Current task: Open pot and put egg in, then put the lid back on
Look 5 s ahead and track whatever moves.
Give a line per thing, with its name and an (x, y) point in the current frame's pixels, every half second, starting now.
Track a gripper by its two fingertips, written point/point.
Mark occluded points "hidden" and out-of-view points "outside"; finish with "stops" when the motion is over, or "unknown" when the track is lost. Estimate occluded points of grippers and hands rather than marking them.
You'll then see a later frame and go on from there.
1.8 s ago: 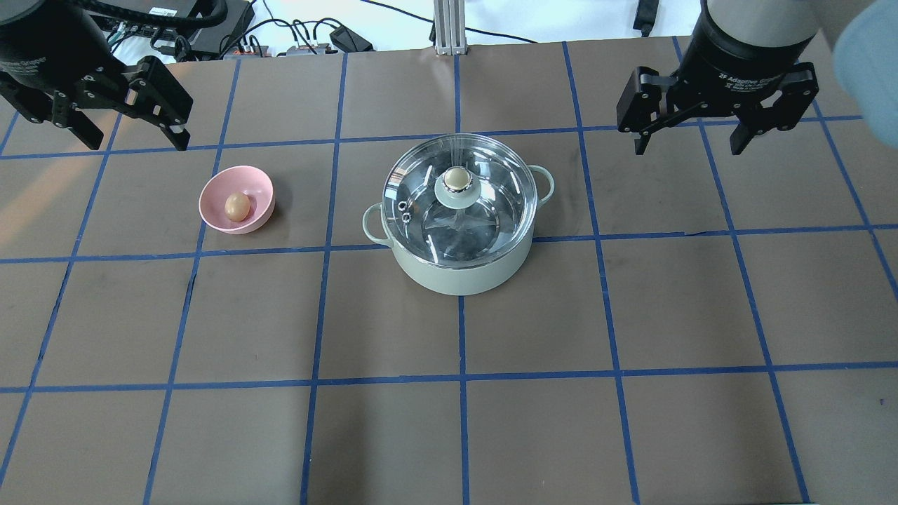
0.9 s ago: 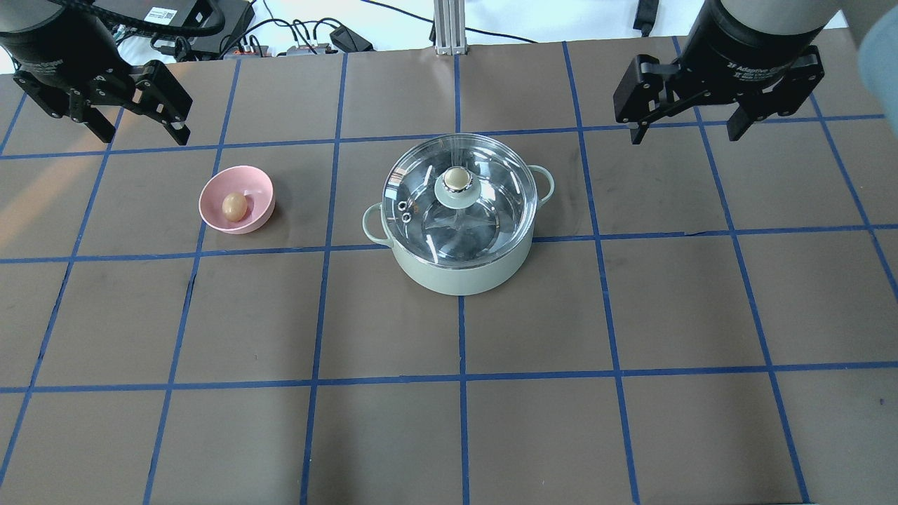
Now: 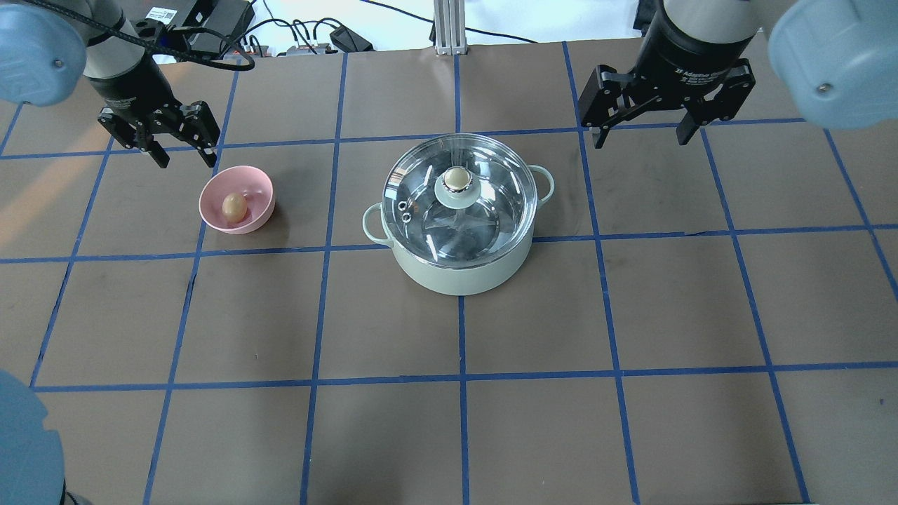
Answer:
brown egg: (237, 208) (237, 208) (237, 208) (237, 208) (237, 208) (237, 208) (240, 206) (240, 206) (239, 206) (227, 199) (222, 179)
glass pot lid: (459, 199) (459, 199) (459, 199) (459, 199) (459, 199) (459, 199) (459, 199) (460, 199) (465, 187) (551, 170) (616, 169)
robot's left gripper: (166, 163)/(211, 162) (197, 181)/(236, 182) (212, 190)/(248, 192) (219, 196)/(254, 197) (221, 197)/(256, 198) (223, 200)/(257, 201) (226, 203)/(258, 204) (229, 204)/(257, 205) (231, 207)/(253, 207) (223, 205)/(246, 205) (198, 181)/(224, 181)
robot's right gripper: (599, 141)/(675, 139) (557, 144)/(628, 138) (481, 147)/(547, 148) (442, 161)/(502, 167) (420, 189)/(476, 195) (436, 185)/(477, 186) (434, 185)/(481, 187) (441, 187)/(472, 188) (442, 173)/(473, 175) (524, 135)/(558, 134) (595, 150)/(632, 148)

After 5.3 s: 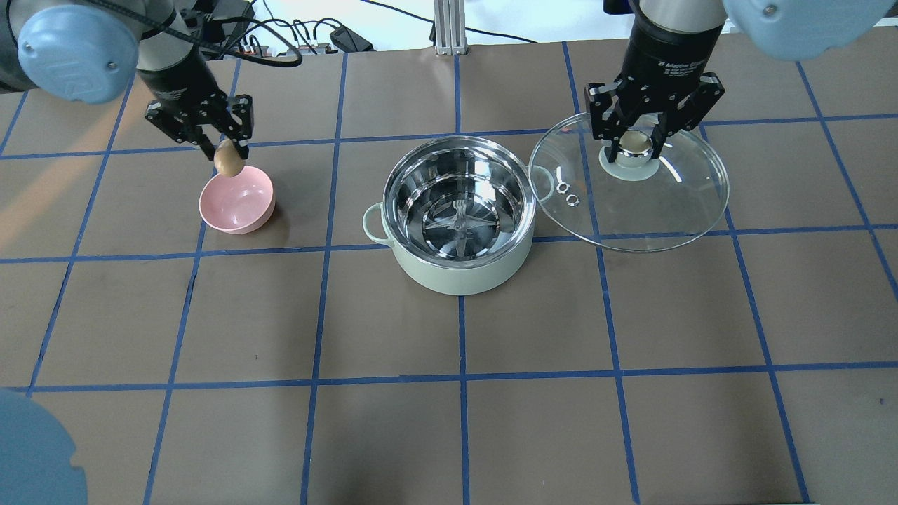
brown egg: (227, 157) (315, 132) (381, 144) (434, 157) (447, 178) (446, 188) stops
glass pot lid: (629, 181) (688, 167) (700, 166) (714, 164) (726, 161) (731, 159) (735, 159) (683, 151) (583, 157) (483, 174) (460, 184)
robot's left gripper: (214, 159)/(242, 157) (299, 131)/(329, 127) (382, 143)/(412, 139) (425, 158)/(452, 154) (434, 173)/(460, 170) (420, 175)/(471, 169) (368, 161)/(424, 157) (245, 132)/(306, 127) (201, 114)/(269, 109) (188, 115)/(256, 108) (174, 115)/(244, 109)
robot's right gripper: (603, 159)/(640, 157) (660, 147)/(700, 143) (685, 144)/(725, 141) (693, 144)/(733, 140) (709, 140)/(748, 138) (720, 140)/(759, 138) (720, 139)/(758, 137) (698, 133)/(738, 132) (556, 131)/(595, 131) (467, 150)/(503, 153) (443, 158)/(475, 164)

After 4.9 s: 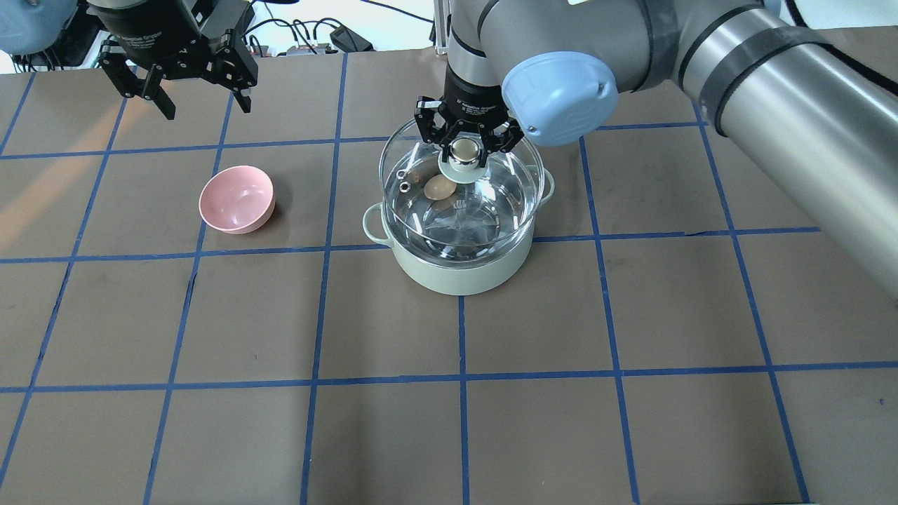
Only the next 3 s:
glass pot lid: (462, 182) (453, 194) (459, 199) stops
robot's right gripper: (447, 156)/(480, 161) (435, 168)/(466, 175) (441, 180)/(472, 186) (445, 184)/(475, 188) (432, 174)/(489, 182) (501, 138)/(565, 136) (613, 127)/(689, 121)

